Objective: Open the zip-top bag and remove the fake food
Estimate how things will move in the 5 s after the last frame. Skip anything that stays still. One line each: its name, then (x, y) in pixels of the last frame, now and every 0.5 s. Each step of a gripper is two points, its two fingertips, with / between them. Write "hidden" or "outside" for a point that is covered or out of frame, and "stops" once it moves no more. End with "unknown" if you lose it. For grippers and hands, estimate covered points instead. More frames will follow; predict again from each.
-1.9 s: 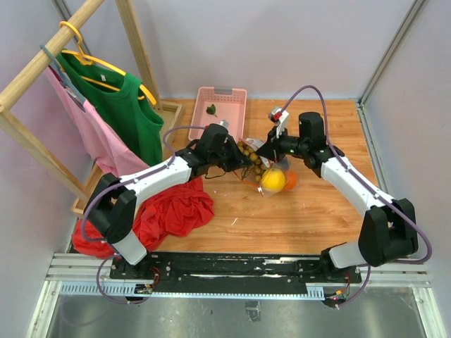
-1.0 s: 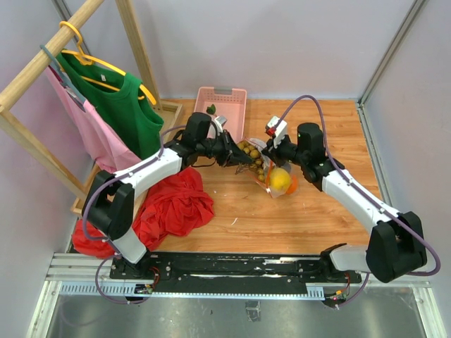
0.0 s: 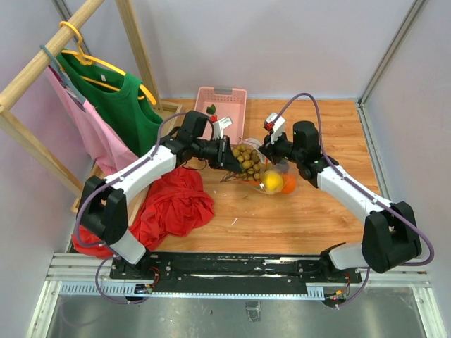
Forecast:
olive-brown fruit bunch: (247, 163) (247, 158) (240, 126) (235, 110) (229, 93) (224, 96) (216, 105) (220, 108) stops
robot's left gripper: (241, 171)/(241, 171) (237, 167)/(237, 167) (232, 135)/(233, 135) (227, 116)/(227, 116) (226, 103)/(227, 103) (221, 105)/(222, 105) (205, 106)/(221, 102) (199, 100)/(219, 94) (221, 103)/(236, 100) (231, 114)/(238, 112) (259, 132)/(264, 132)

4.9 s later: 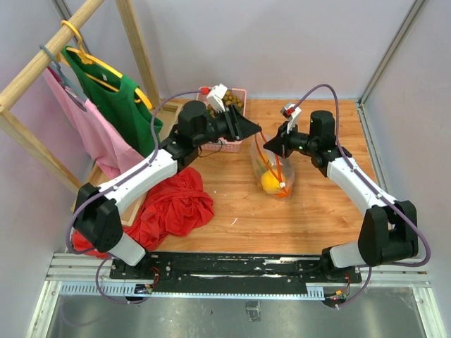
clear zip-top bag: (272, 165) (273, 165) (272, 165) (266, 170) (262, 174) (258, 176) (254, 179) (254, 180) (254, 183) stops
yellow lemon: (271, 181) (272, 181) (271, 182) (264, 184) (258, 186) (255, 189) (251, 192) (249, 194) (246, 195) (244, 196) (241, 195)
fake orange: (281, 187) (281, 187) (280, 187) (278, 187) (276, 187) (274, 187) (272, 187) (271, 188) (272, 189) (273, 192) (273, 193)
robot's left gripper: (256, 128)/(261, 128) (268, 144)/(271, 144) (260, 158)/(263, 158) (254, 165)/(259, 165) (244, 178)/(253, 177) (238, 180)/(249, 178) (236, 190)/(247, 187) (236, 192)/(248, 189) (234, 196)/(247, 197) stops
robot's right gripper: (264, 145)/(265, 145) (263, 143)/(263, 143) (263, 142)/(264, 142) (256, 146)/(256, 145) (255, 155)/(260, 145) (272, 186)/(270, 166) (264, 192)/(258, 175) (262, 197)/(257, 183) (258, 197)/(255, 188) (253, 196)/(252, 194) (251, 195)/(251, 194)

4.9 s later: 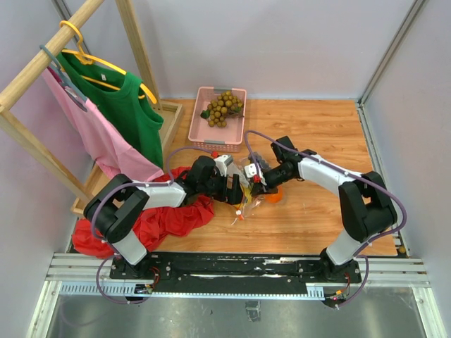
yellow lemon: (242, 195) (240, 192) (238, 190) (234, 189) (228, 189) (224, 186) (223, 171) (226, 145) (228, 126) hidden hidden
robot's left gripper: (233, 195)/(247, 200) (236, 195)/(246, 198) (234, 191)/(246, 195) (229, 189)/(240, 188) (225, 192)/(235, 192) (218, 186)/(229, 189) (216, 175)/(228, 179) (218, 144)/(233, 146) (219, 128)/(235, 130) (219, 124)/(236, 126) (220, 123)/(237, 124)
robot's right gripper: (251, 195)/(251, 194) (251, 194)/(250, 193) (256, 193)/(256, 192) (261, 192)/(261, 191) (262, 190)/(261, 187) (259, 190)/(258, 186) (258, 184)/(257, 180) (258, 165)/(258, 161) (261, 154)/(262, 150) stops

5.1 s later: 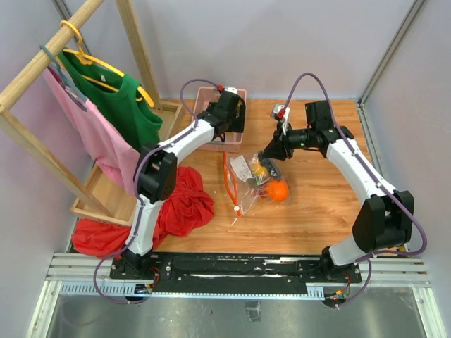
robot's left gripper: (218, 124)/(238, 125) (220, 123)/(242, 125) (229, 113)/(250, 117) (228, 121)/(247, 124) (219, 135)/(236, 141) (210, 162)/(222, 172) (214, 181)/(219, 182) (219, 183)/(223, 184) (226, 184)/(229, 184) (231, 187)/(234, 187) (232, 189)/(236, 189)
robot's right gripper: (263, 155)/(264, 151) (266, 154)/(267, 150) (267, 158)/(268, 153) (267, 166)/(267, 156) (270, 182)/(267, 161) (283, 199)/(276, 176) (281, 191)/(275, 172) (269, 191)/(261, 177) (272, 193)/(264, 179) (273, 194)/(267, 179) (275, 196)/(268, 181)

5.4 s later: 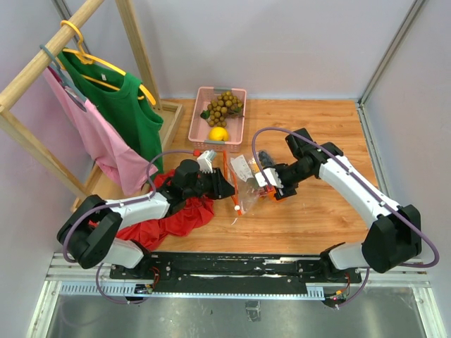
robot's left gripper: (234, 191)/(238, 191) (234, 192)/(238, 192) (235, 189)/(239, 190) (235, 189)/(238, 190) (234, 188)/(238, 188) (231, 184)/(233, 184) (234, 183)/(236, 183) (239, 184)/(243, 183) (242, 181)/(246, 180) stops
robot's right gripper: (274, 196)/(268, 181) (271, 195)/(265, 181) (270, 195)/(264, 180) (270, 195)/(264, 180) (270, 194)/(264, 178) (267, 191)/(261, 176) (265, 187)/(262, 176) (267, 186)/(266, 182) (266, 170)/(265, 161) (269, 163)/(270, 150) (268, 162)/(274, 149)

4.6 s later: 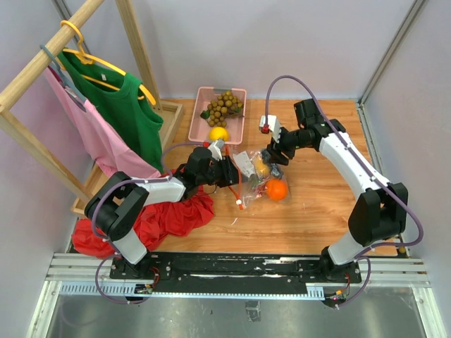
clear zip-top bag: (256, 178) (256, 178) (256, 178) (260, 175) (255, 179) (250, 182) (246, 181) (243, 180) (240, 182) (237, 184) (235, 186)
fake orange: (276, 189) (276, 189) (276, 189) (278, 187) (268, 193) (257, 199) (253, 200) (251, 201) (249, 202) (247, 204) (245, 206)
robot's left gripper: (244, 180)/(248, 179) (243, 182)/(247, 181) (242, 184)/(246, 182) (242, 183)/(248, 181) (242, 183)/(249, 180) (242, 183)/(251, 179) (247, 180)/(247, 180) (240, 176)/(240, 176) (234, 178)/(234, 178) (233, 182)/(233, 182) (233, 185)/(233, 185)
robot's right gripper: (269, 161)/(271, 149) (267, 160)/(275, 148) (266, 158)/(276, 152) (272, 157)/(275, 155) (269, 167)/(272, 165) (265, 171)/(268, 170) (265, 172)/(267, 171) (268, 171)/(270, 170) (268, 171)/(271, 169) (260, 184)/(259, 165) (251, 185)/(245, 165)

